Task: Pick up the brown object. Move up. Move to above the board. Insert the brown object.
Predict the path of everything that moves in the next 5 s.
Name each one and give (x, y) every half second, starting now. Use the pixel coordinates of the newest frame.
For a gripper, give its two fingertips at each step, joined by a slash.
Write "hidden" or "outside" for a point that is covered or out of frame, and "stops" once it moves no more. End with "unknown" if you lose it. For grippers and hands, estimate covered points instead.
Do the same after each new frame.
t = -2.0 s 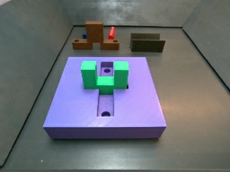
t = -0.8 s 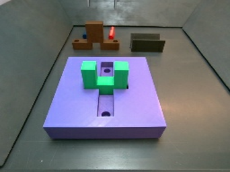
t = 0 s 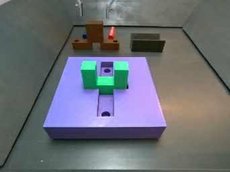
brown T-shaped block with holes: (95, 37) (95, 37) (95, 37) (96, 37) (95, 36) (95, 35) (94, 33) (92, 19) (90, 1) hidden hidden
gripper: (106, 17)/(82, 16) (106, 22)/(82, 21) (106, 28)/(83, 27) (106, 32)/(84, 30) (100, 30)/(90, 29) (100, 29)/(90, 29) (99, 27)/(89, 26) (98, 14)/(87, 14) outside outside outside

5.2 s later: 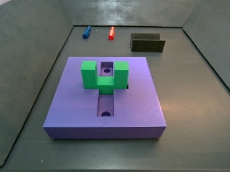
brown T-shaped block with holes: hidden hidden (124, 0) (116, 0) (111, 8) (106, 19) (102, 31) (103, 51) (104, 57) (104, 69) (105, 76)
gripper: outside outside outside outside outside outside (101, 16)/(105, 10) (102, 37)/(106, 28) (104, 42)/(105, 33) (103, 58)/(104, 48) (104, 65)/(104, 55)

